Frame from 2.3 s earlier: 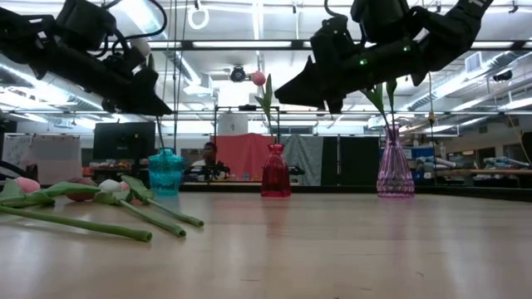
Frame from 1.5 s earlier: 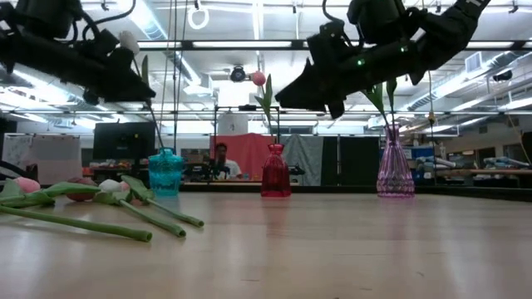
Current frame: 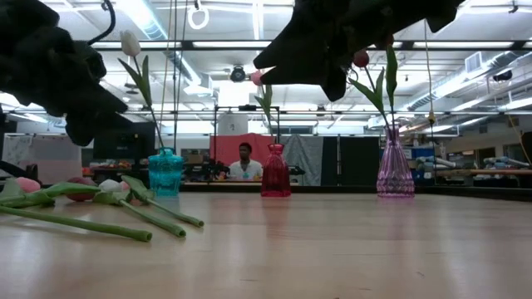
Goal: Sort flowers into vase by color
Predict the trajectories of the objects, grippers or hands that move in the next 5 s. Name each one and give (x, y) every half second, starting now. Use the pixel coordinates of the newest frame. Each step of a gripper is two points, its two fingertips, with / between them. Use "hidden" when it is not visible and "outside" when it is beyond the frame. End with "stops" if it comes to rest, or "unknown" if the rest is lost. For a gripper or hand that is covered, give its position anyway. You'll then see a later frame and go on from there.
pink tulip: (112, 199) (112, 199) (112, 199) (112, 199) (139, 200) (178, 191) (224, 149) (228, 145) (226, 131) (225, 117) (216, 63)
white tulip: (135, 208) (135, 208) (135, 208) (135, 208) (121, 211) (106, 214) stops
white tulip: (50, 218) (50, 218) (50, 218) (50, 218) (40, 221) (29, 224) stops
dark red tulip: (46, 196) (46, 196) (46, 196) (46, 196) (30, 194) (15, 191) stops
robot's left gripper: (129, 125)/(123, 109) (122, 121)/(111, 101) (139, 156)/(132, 146) (159, 178)/(145, 183) (154, 204)/(141, 211) (170, 189)/(170, 190) (219, 148)/(219, 148) (220, 147)/(220, 147) (222, 145)/(222, 145) (229, 95)/(226, 94) (210, 71)/(208, 63)
robot's right gripper: (257, 64)/(264, 80) (256, 72)/(262, 83) (257, 78)/(263, 84) (257, 77)/(263, 83) (255, 71)/(260, 78) (260, 82)/(266, 88) (271, 93)/(276, 100) (287, 116)/(290, 118) (297, 127)/(297, 127) (298, 121)/(298, 121) (268, 49)/(269, 49)

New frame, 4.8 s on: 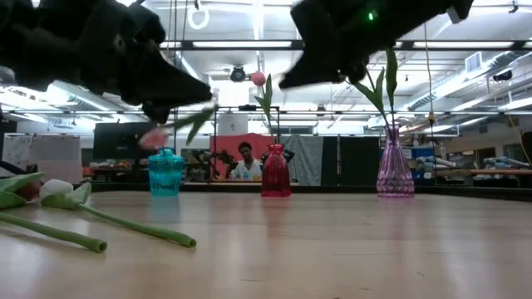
pink tulip: (224, 108) (210, 34) (207, 21) (210, 17) (226, 41) (243, 64) (255, 78) (260, 77) (264, 76) (262, 86) (261, 96)
robot's left gripper: (212, 94)/(210, 88) (208, 32)/(206, 21) (207, 27)/(205, 15) (206, 16)/(203, 4) (205, 9)/(204, 8) (217, 39)/(217, 39) (265, 59)/(265, 59) (263, 66)/(264, 66) (266, 69)/(267, 69) (263, 63)/(263, 62) (268, 93)/(269, 93)
robot's right gripper: (282, 85)/(282, 85) (263, 25)/(263, 25) (258, 9)/(258, 9) (260, 25)/(260, 25) (266, 60)/(271, 65) (273, 106)/(281, 104) (312, 102)/(318, 102) (353, 56)/(355, 64) (355, 59)/(356, 62) (353, 68)/(355, 70) (353, 62)/(353, 66)

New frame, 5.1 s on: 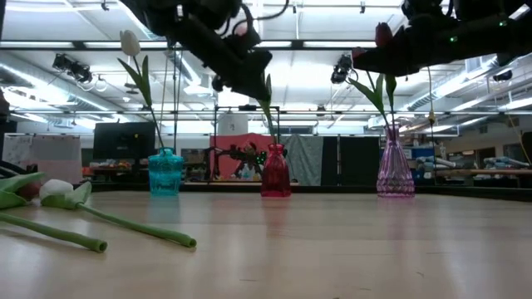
pink tulip: (260, 98) (267, 104) (273, 111) (278, 116) stops
white tulip: (106, 214) (106, 214) (106, 214) (106, 214) (106, 214) (106, 214) (104, 216) (100, 218) (162, 189) (215, 156) (225, 138)
white tulip: (29, 224) (29, 224) (29, 224) (29, 224) (29, 224) (29, 224) (29, 224) (29, 224) (20, 238) stops
red glass vase: (276, 172) (283, 172) (289, 173) (295, 173) stops
pink tulip: (269, 125) (275, 125) (281, 126) (287, 126) stops
robot's left gripper: (269, 100)/(270, 99) (283, 126)/(284, 126) (282, 121)/(289, 120) (261, 102)/(267, 101) (248, 87)/(251, 86) (186, 107)/(173, 102) (100, 167)/(71, 166) (77, 219)/(62, 223) (145, 190)/(145, 190) (201, 151)/(201, 151) (210, 139)/(210, 139)
robot's right gripper: (353, 61)/(352, 66) (347, 77)/(347, 80) (345, 79)/(345, 82) (346, 80)/(345, 83) (347, 75)/(345, 87) (322, 55)/(319, 75) (287, 64)/(288, 81) (291, 63)/(291, 79) (290, 65)/(292, 82) (298, 96)/(300, 105) (307, 110)/(309, 115)

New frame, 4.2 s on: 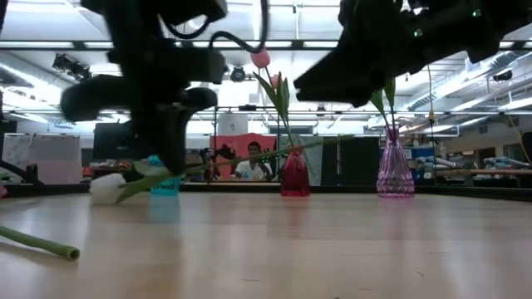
white tulip: (209, 167) (219, 149) (226, 136) (235, 136) (232, 84) hidden hidden hidden hidden (264, 1) (209, 8)
robot's left gripper: (180, 174)/(180, 174) (209, 141)/(209, 141) (210, 139)/(210, 139) (242, 100)/(239, 100) (218, 122)/(214, 119) (224, 101)/(221, 97) (249, 47)/(249, 41) outside outside outside (224, 6)/(224, 5)
robot's right gripper: (295, 87)/(298, 98) (304, 103)/(305, 111) (313, 123)/(313, 123) (314, 128)/(315, 128) (298, 90)/(299, 90) (291, 25)/(292, 26) outside outside outside (291, 16)/(293, 19) (302, 44)/(311, 50)

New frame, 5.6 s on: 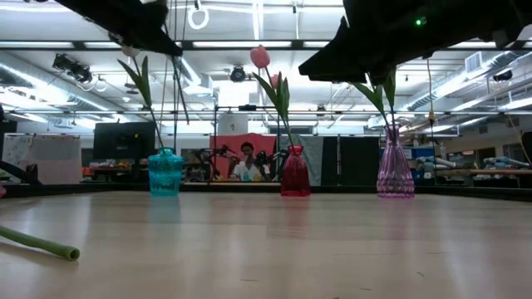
white tulip: (171, 47) (182, 66) (182, 68) (179, 77) (175, 91) (174, 100) stops
white tulip: (20, 238) (20, 238) (20, 238) (20, 238) (20, 238) (20, 238) (20, 238) (20, 238) (20, 238) (20, 238) (28, 228)
robot's left gripper: (182, 54)/(182, 54) (188, 82)/(189, 82) (189, 83)/(189, 83) (183, 89)/(183, 89) (175, 114)/(176, 115) (167, 119)/(171, 123) (157, 112)/(161, 114) (171, 43)/(175, 40) outside (28, 41)/outside outside
robot's right gripper: (300, 72)/(309, 77) (298, 74)/(306, 81) (298, 76)/(306, 82) (298, 75)/(306, 82) (298, 75)/(305, 82) (297, 75)/(305, 82) (297, 75)/(305, 82) (298, 76)/(306, 83) (264, 83)/(267, 96) (235, 101)/(244, 106) (239, 84)/(249, 91)

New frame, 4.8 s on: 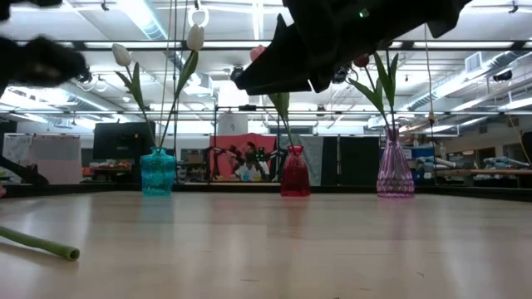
white tulip: (20, 238) (41, 213) (62, 188) (113, 172) (163, 156) (193, 153) (195, 160) (196, 161) (197, 169) (200, 181) (203, 194)
dark red tulip: hidden hidden (50, 188) (103, 172) (156, 156) (190, 150) (196, 155) (196, 156) (205, 156) (221, 156) (238, 155)
pink tulip: (2, 191) (26, 198) (50, 204) (97, 200) (145, 197) (171, 194) stops
robot's left gripper: outside outside (16, 190)/(14, 191) (109, 182)/(109, 183) (191, 148)/(190, 148) (186, 163)/(186, 163) (198, 161)/(198, 161) (200, 161)/(199, 162) (205, 158)/(203, 160) (205, 144)/(200, 150) (203, 127)/(200, 129)
robot's right gripper: (239, 85)/(249, 91) (239, 84)/(248, 91) (239, 84)/(248, 90) (296, 129)/(301, 127) (295, 90)/(296, 94) (278, 105)/(280, 109) (264, 97)/(266, 102) (271, 127)/(272, 127) (280, 141)/(280, 140) stops

